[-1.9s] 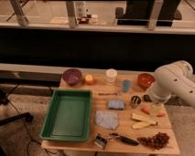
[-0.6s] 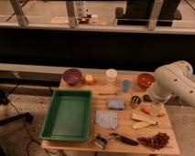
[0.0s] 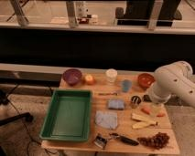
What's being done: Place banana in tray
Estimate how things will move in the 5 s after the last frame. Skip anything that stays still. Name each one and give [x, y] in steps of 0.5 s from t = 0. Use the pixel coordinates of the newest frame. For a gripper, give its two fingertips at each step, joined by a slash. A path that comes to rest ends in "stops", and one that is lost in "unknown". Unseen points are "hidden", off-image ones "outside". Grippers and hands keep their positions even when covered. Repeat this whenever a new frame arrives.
robot's right gripper: [151, 115]/[146, 93] [152, 115]/[146, 93] [151, 115]/[146, 93] [152, 115]/[146, 93] [151, 119]/[144, 97] [149, 123]/[142, 101] [145, 128]/[139, 106] [144, 131]/[138, 110] [143, 134]/[136, 113] [141, 135]/[135, 115] [141, 133]/[136, 112]

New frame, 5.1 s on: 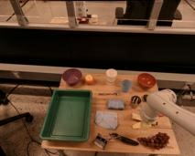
robot's right gripper: [141, 132]/[136, 111] [142, 130]/[136, 111] [144, 129]/[140, 110] [144, 125]/[141, 115] [143, 121]/[143, 120] stops

